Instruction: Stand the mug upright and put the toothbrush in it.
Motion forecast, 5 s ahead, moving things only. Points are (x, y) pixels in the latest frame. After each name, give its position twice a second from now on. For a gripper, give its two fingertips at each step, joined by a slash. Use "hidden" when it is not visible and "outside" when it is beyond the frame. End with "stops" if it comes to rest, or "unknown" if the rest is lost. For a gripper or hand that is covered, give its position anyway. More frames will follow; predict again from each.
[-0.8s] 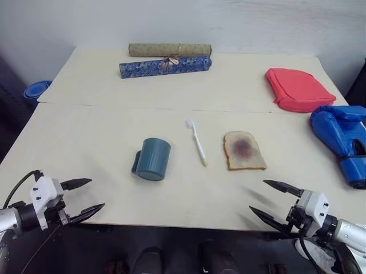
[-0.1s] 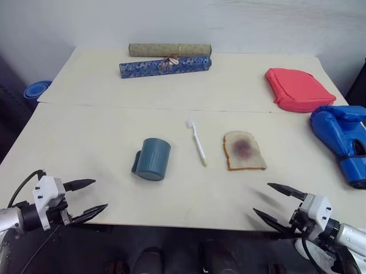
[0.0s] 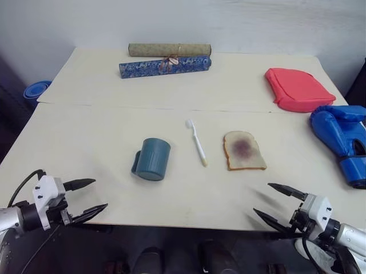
slice of bread: (244, 151) (246, 152) (243, 151) (237, 145) (269, 143) (298, 146) (298, 146) (298, 147) (301, 149) stops
teal mug: (152, 159) (154, 159) (152, 159) (149, 160) (155, 159) (150, 159) (150, 159) (150, 159) (156, 158) (173, 156) (190, 158)
left gripper: (96, 180)/(108, 204) (119, 170)/(127, 198) (128, 170)/(135, 198) (129, 168)/(137, 196) (126, 164)/(136, 190) (115, 162)/(127, 186) (112, 158)/(117, 172) (109, 154)/(106, 157) (143, 160)/(142, 163) (162, 156)/(160, 160) (179, 147)/(179, 150)
right gripper: (267, 184)/(253, 208) (302, 175)/(281, 196) (275, 158)/(261, 181) (247, 148)/(243, 160) (282, 146)/(283, 148) (309, 152)/(300, 168) (275, 156)/(266, 181) (240, 159)/(233, 194) (241, 152)/(231, 185) (247, 150)/(234, 182) (252, 149)/(238, 180)

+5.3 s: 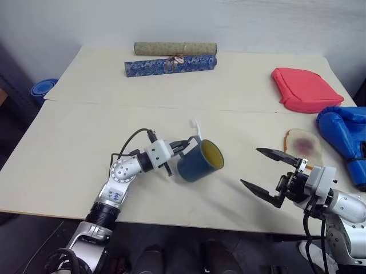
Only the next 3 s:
slice of bread: (303, 149) (303, 149) (300, 147) (295, 144) (292, 141) (294, 142) (295, 143)
teal mug: (200, 160) (189, 170) (184, 172) (180, 172) stops
white toothbrush: (200, 142) (200, 142) (198, 141) (194, 140) (195, 135) (206, 119) (183, 126)
left gripper: (189, 141)/(190, 144) (165, 137)/(176, 158) (135, 150)/(144, 173) (128, 153)/(136, 176) (133, 150)/(142, 175) (139, 150)/(147, 176) (140, 153)/(146, 179)
right gripper: (256, 148)/(240, 179) (262, 148)/(245, 177) (255, 142)/(241, 164) (220, 132)/(210, 146) (190, 127)/(187, 134) (199, 115)/(198, 119) (181, 123)/(178, 132)

